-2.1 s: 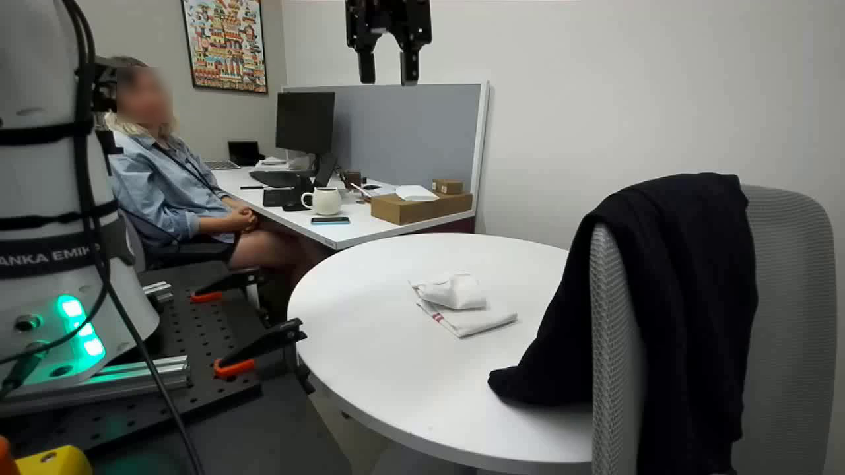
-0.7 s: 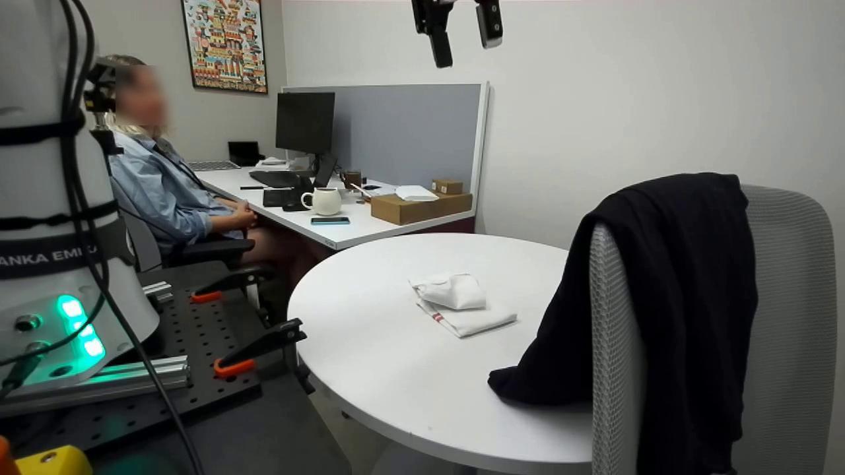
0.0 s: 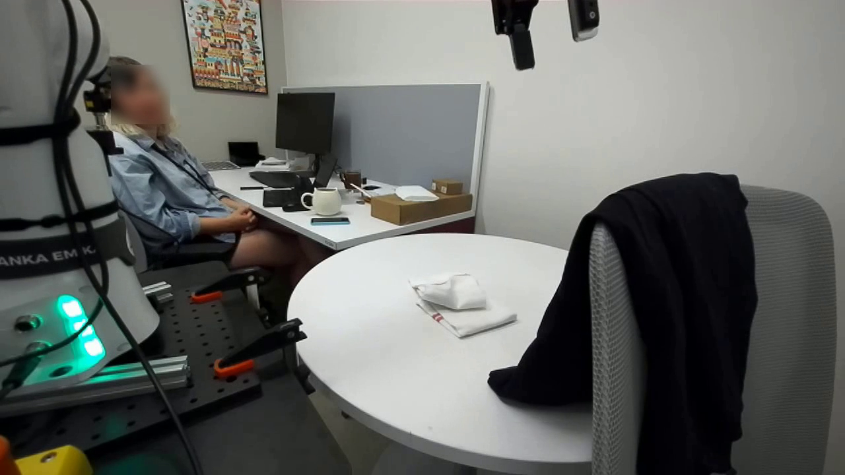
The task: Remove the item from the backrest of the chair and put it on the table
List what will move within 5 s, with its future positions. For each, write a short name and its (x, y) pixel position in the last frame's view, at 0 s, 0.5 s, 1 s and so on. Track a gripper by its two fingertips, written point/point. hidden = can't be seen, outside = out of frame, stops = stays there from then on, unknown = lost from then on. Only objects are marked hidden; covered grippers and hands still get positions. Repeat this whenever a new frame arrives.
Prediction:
black garment: (644, 323) (644, 323) (644, 323) (644, 323) (644, 323) (644, 323) (644, 323) (646, 313) (644, 284) (625, 230) (570, 152)
gripper: (587, 38)/(530, 69) (664, 91)/(595, 113) (702, 156)/(633, 162) (682, 216)/(632, 207) (703, 200)/(642, 191) (717, 185)/(653, 179) (705, 192)/(661, 187) (693, 187)/(673, 185) (685, 173)/(679, 172) (637, 95)/(631, 94) (592, 10)/(586, 10)

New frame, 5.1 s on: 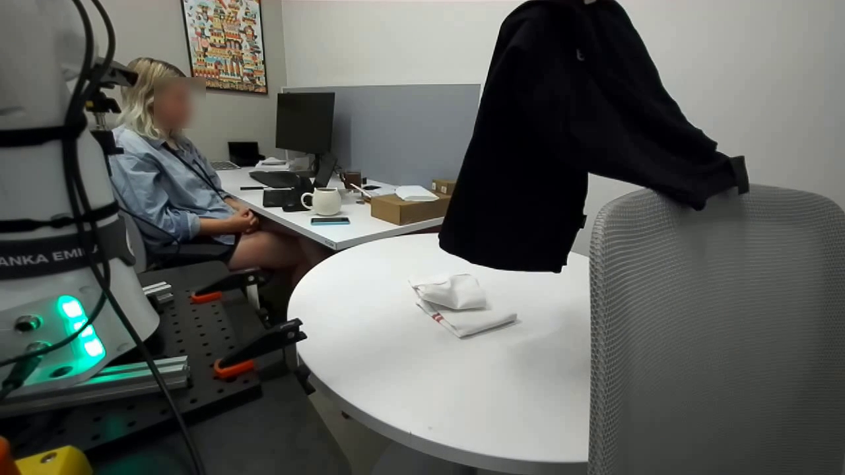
black garment: (562, 141) (538, 112) (564, 118) (611, 168) (627, 229) (611, 255) (589, 259) (559, 262) (525, 265) (516, 275) (516, 276)
gripper: (588, 5)/(583, 5) outside outside (664, 39)/(658, 39) (694, 111)/(689, 110) (646, 152)/(642, 151) (612, 173)/(609, 172) (582, 156)/(579, 155) (542, 173)/(534, 171) (545, 169)/(523, 163) (548, 157)/(518, 151)

